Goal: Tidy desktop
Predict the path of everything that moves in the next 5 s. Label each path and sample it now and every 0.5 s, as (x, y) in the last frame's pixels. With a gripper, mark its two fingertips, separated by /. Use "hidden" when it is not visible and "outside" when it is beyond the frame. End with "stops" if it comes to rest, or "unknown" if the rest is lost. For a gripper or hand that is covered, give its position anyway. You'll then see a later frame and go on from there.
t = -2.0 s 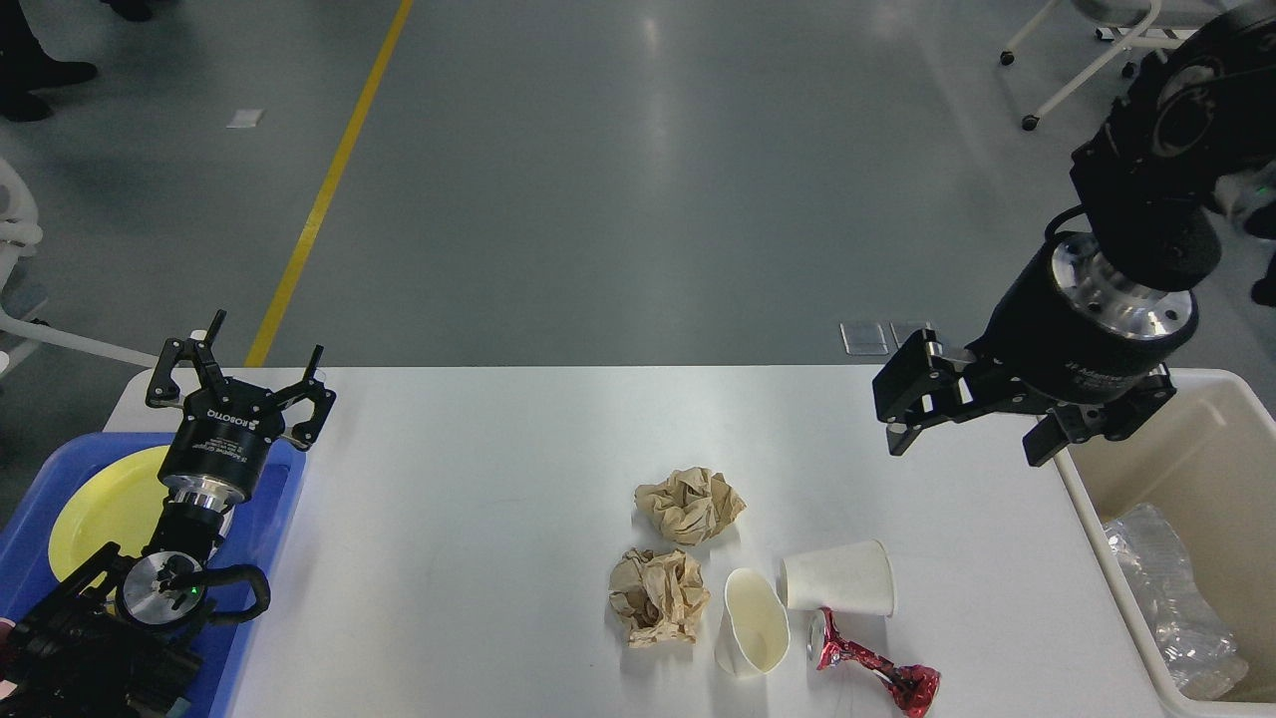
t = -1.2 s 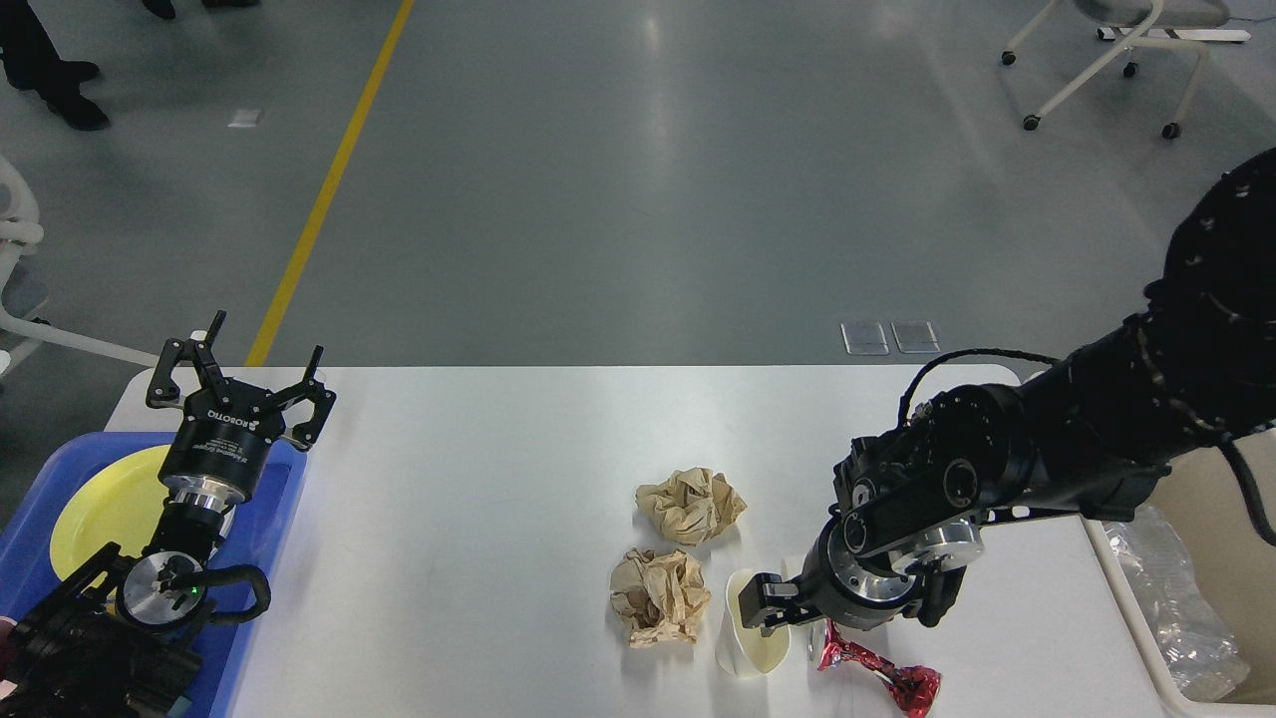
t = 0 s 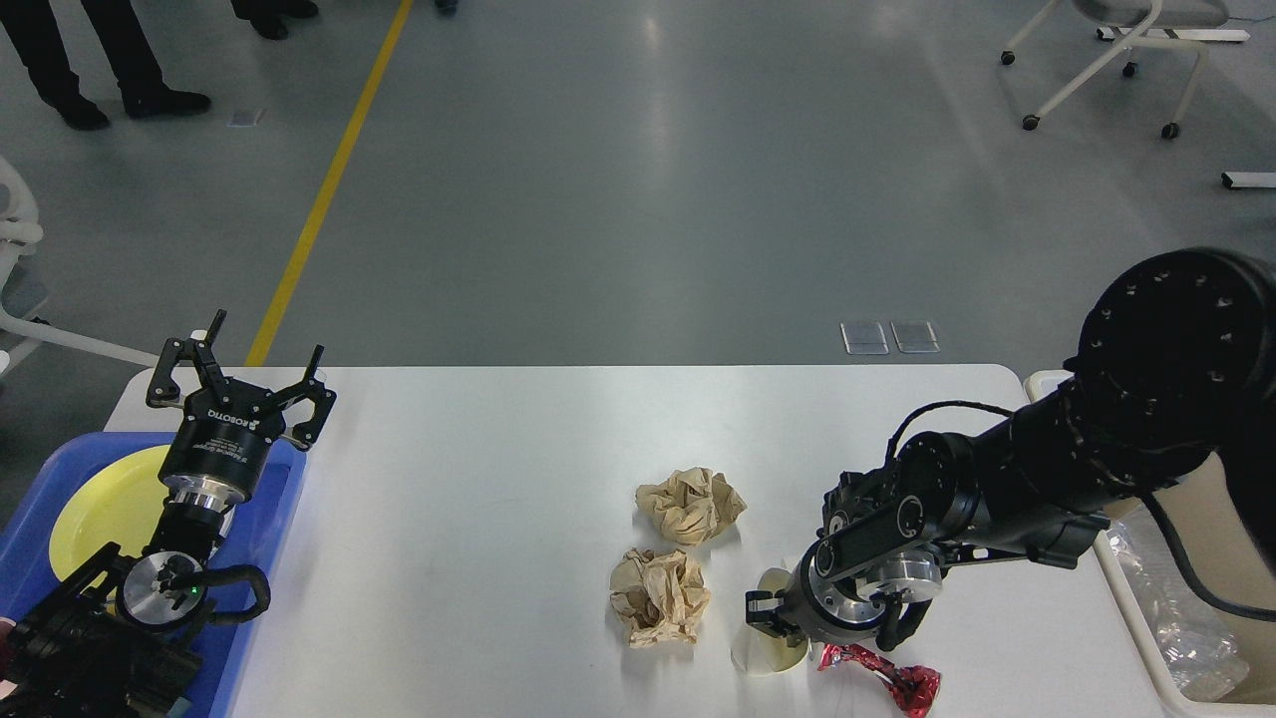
squashed white paper cup: (770, 626) (811, 579) (870, 513) (999, 462) (1180, 534) (1246, 575) (1242, 597) (1208, 641) (1197, 662) stops
robot's right gripper: (796, 630)/(796, 630) (796, 620)/(796, 620) (899, 496)/(899, 496) (1040, 459)/(1040, 459) (1233, 535)/(1233, 535) outside (1269, 608)/(1269, 608) (1239, 575)/outside (1219, 553)/outside (1120, 456)/(1223, 487) (983, 432)/(1096, 441)

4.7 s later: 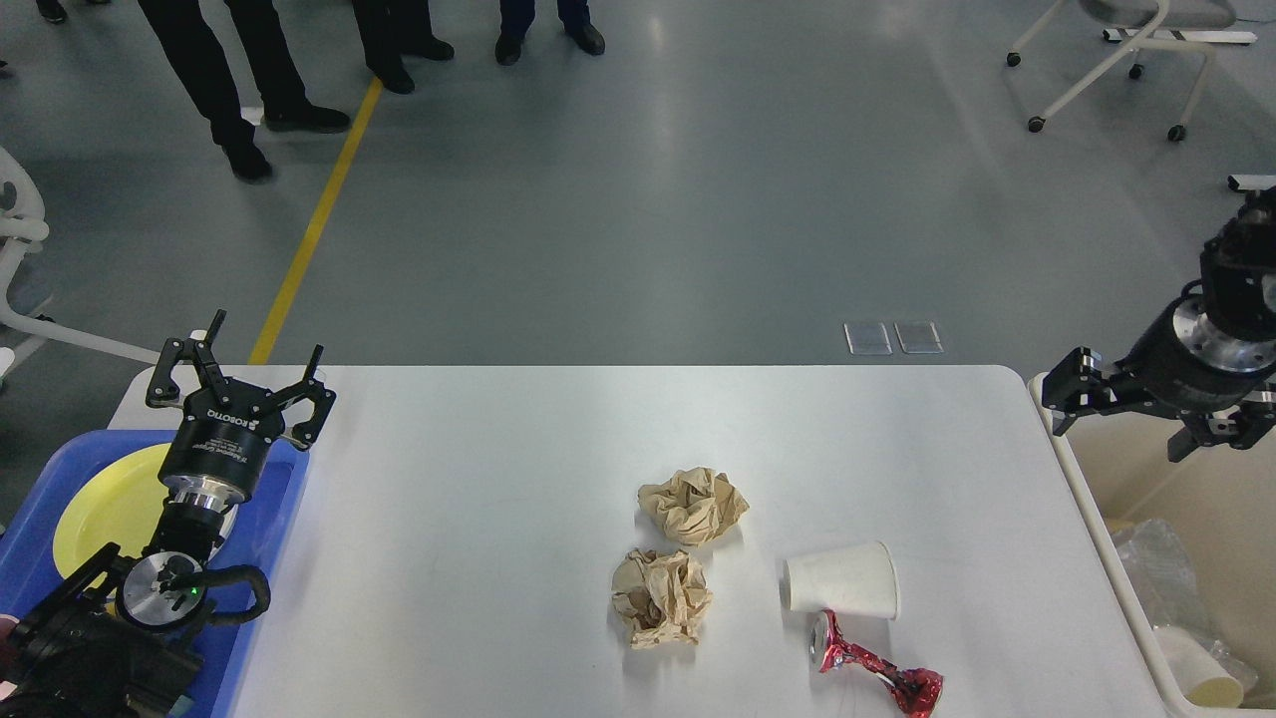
white paper cup: (839, 578) (839, 578) (839, 578) (839, 578) (839, 578) (839, 578) (839, 578) (844, 577) (860, 571) (873, 542) (915, 497)
robot's right gripper: (1068, 429)/(1174, 453) (943, 442)/(1062, 445) (912, 438)/(1025, 447) (876, 435)/(951, 514) (849, 434)/(877, 527) (843, 503)/(864, 584) (846, 542)/(861, 618) (849, 565)/(855, 601) (880, 565)/(884, 591) (896, 526)/(906, 554) (913, 459)/(940, 473)

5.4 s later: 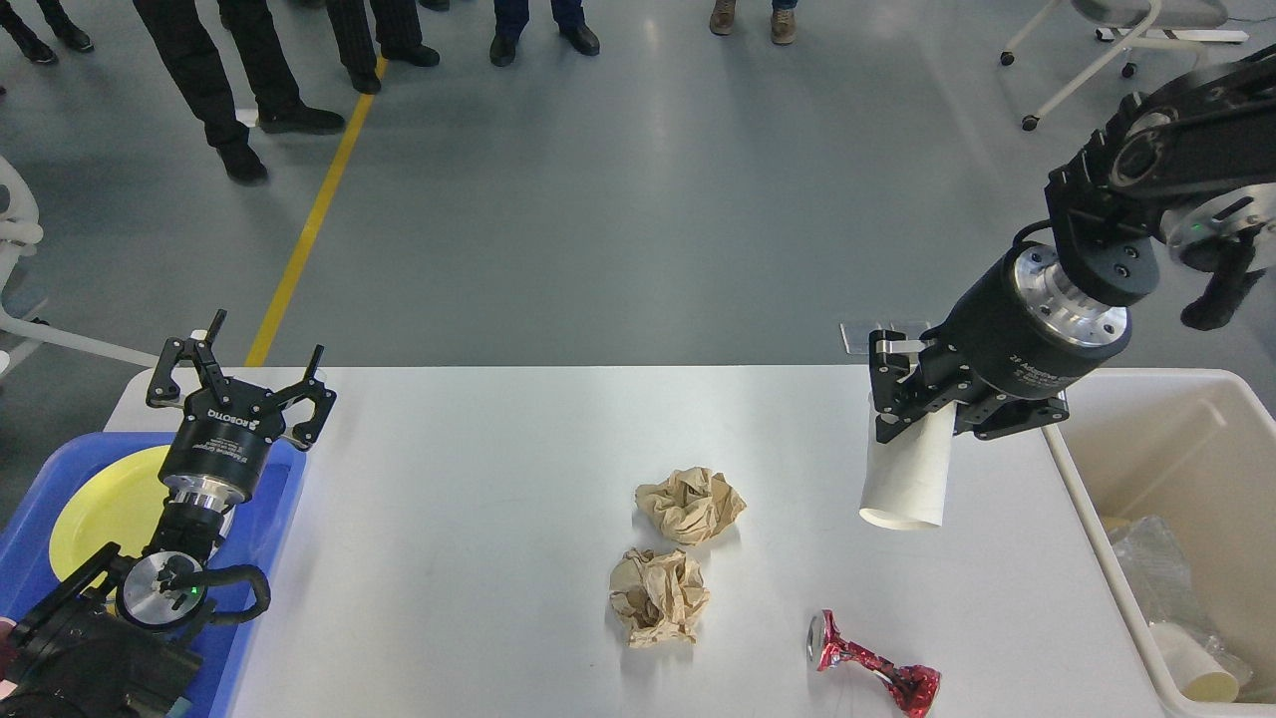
white paper cup: (907, 465) (1071, 429) (1259, 513) (1246, 586) (1218, 629) (1207, 633) (1194, 631) (1179, 622) stops
robot's right gripper: (883, 426)/(905, 432) (1059, 391)/(1084, 402) outside outside (1247, 590)/(1266, 607) (1215, 579)/outside (1207, 579)/outside (1196, 552)/(1274, 616) (1163, 497)/(1258, 541) (1032, 426)/(1139, 446) (944, 382)/(1070, 387)

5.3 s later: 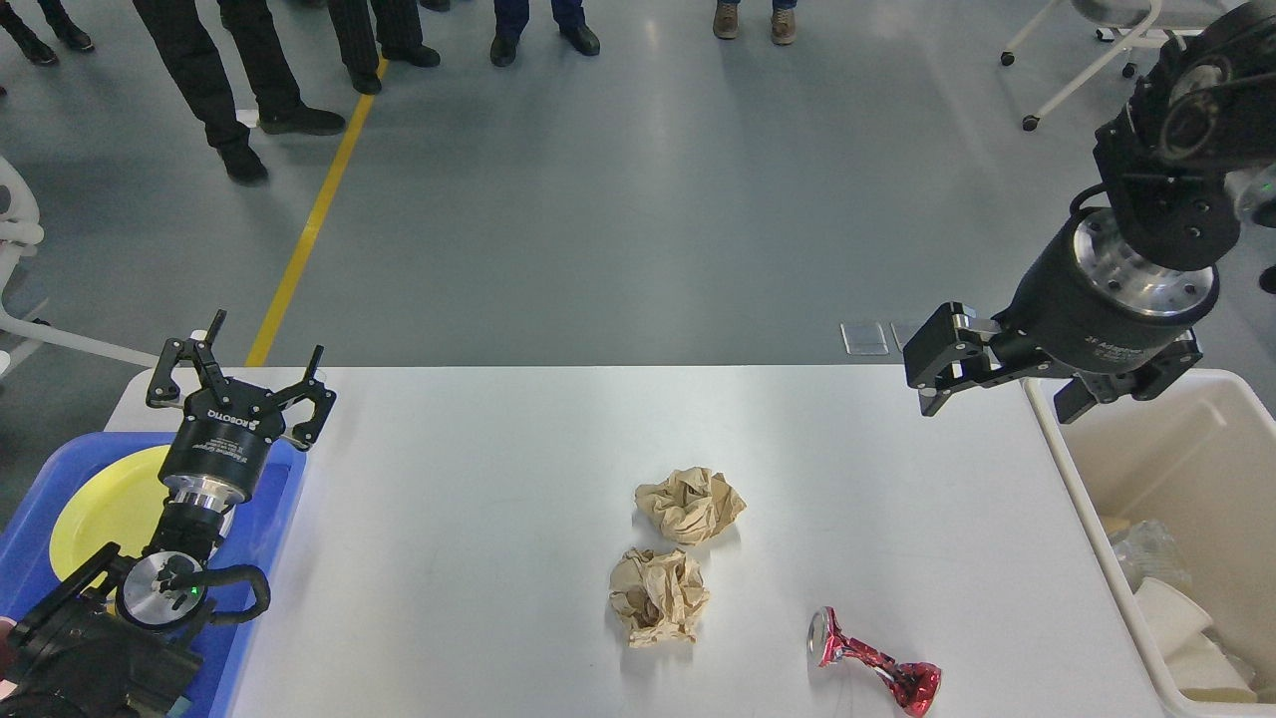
crumpled brown paper ball: (660, 596) (660, 596) (660, 596) (660, 596) (661, 597) (665, 599) (670, 604) (689, 606) (841, 526) (906, 501) (1007, 491)
robot's right gripper: (935, 391)/(1060, 397) (836, 417)/(948, 422) (688, 507)/(778, 520) (622, 552)/(700, 577) (612, 566)/(686, 592) (651, 569)/(663, 573) (660, 583)/(660, 583) (676, 581)/(676, 581) (818, 482)/(818, 482) (880, 474)/(880, 474) (953, 458)/(953, 458)

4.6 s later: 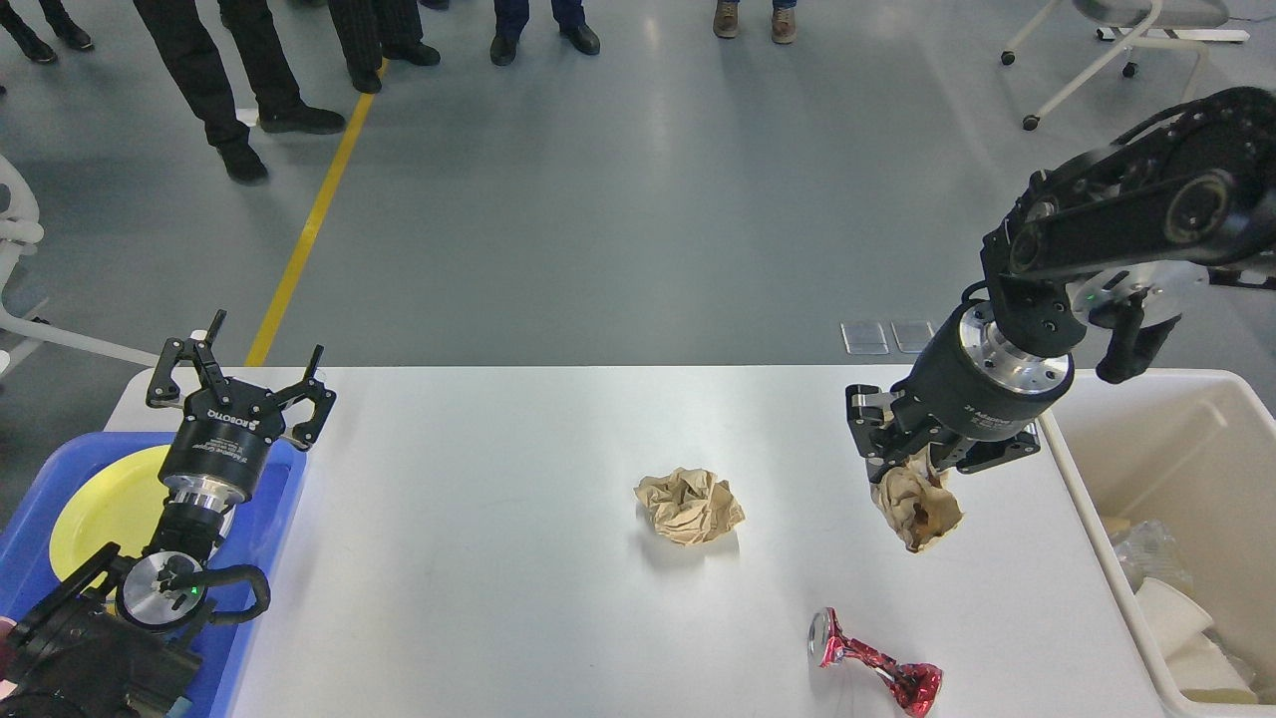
crumpled brown paper ball: (915, 501) (1046, 487) (1190, 530) (1229, 572) (1232, 602) (1232, 604) (1200, 660) (1190, 666) stops
robot's right gripper: (888, 467)/(888, 467) (1032, 455)/(1032, 455) (1222, 503)/(1222, 503) (1252, 544)/(1252, 544) (1239, 585)/(1239, 585) (1209, 552)/outside (1197, 549)/outside (1146, 465)/(1242, 501) (978, 399)/(1085, 415) (907, 392)/(1029, 399) (860, 390)/(974, 401)

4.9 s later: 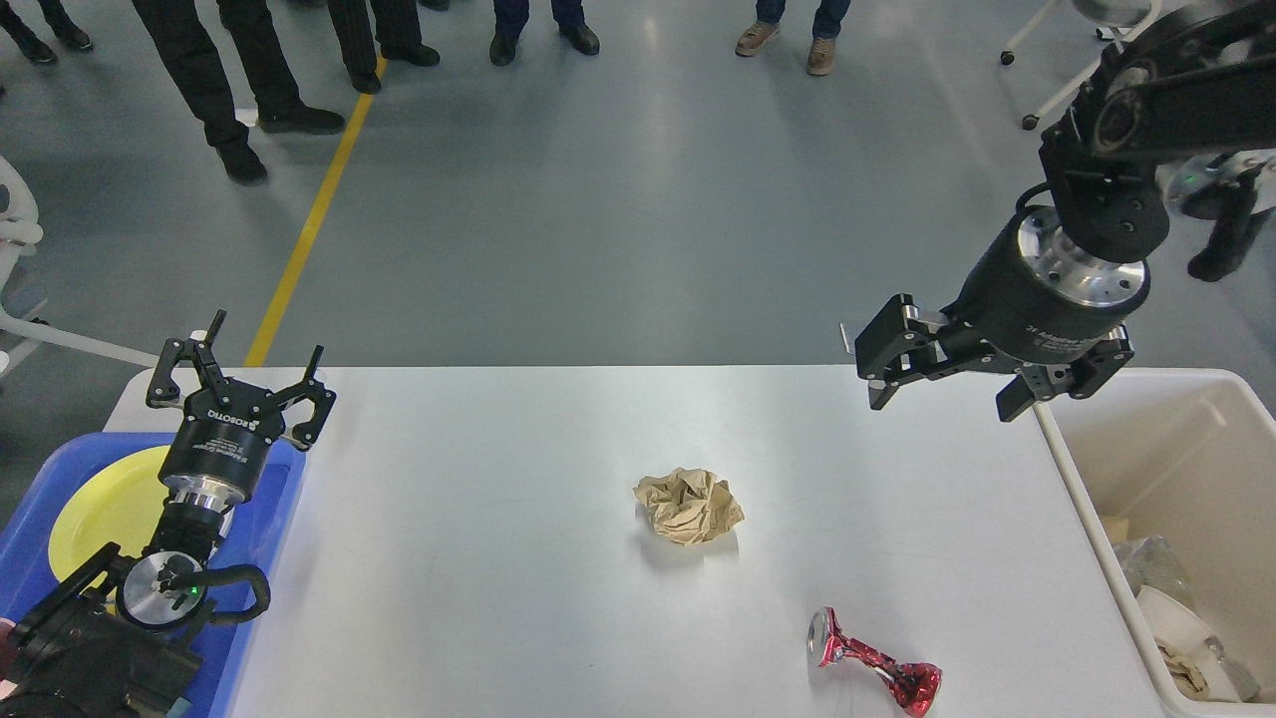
crumpled brown paper ball: (690, 505) (690, 505) (690, 505) (690, 505) (686, 513) (684, 518) (698, 509) (762, 483) (834, 491) (985, 481) (1155, 497)
robot's right gripper: (881, 392)/(998, 402) (738, 410)/(835, 421) (678, 454)/(754, 477) (667, 470)/(736, 499) (679, 491)/(725, 510) (700, 509)/(700, 509) (706, 507)/(706, 507) (773, 475)/(773, 475) (872, 471)/(872, 471) (973, 456)/(973, 456) (1257, 492)/(1257, 492)

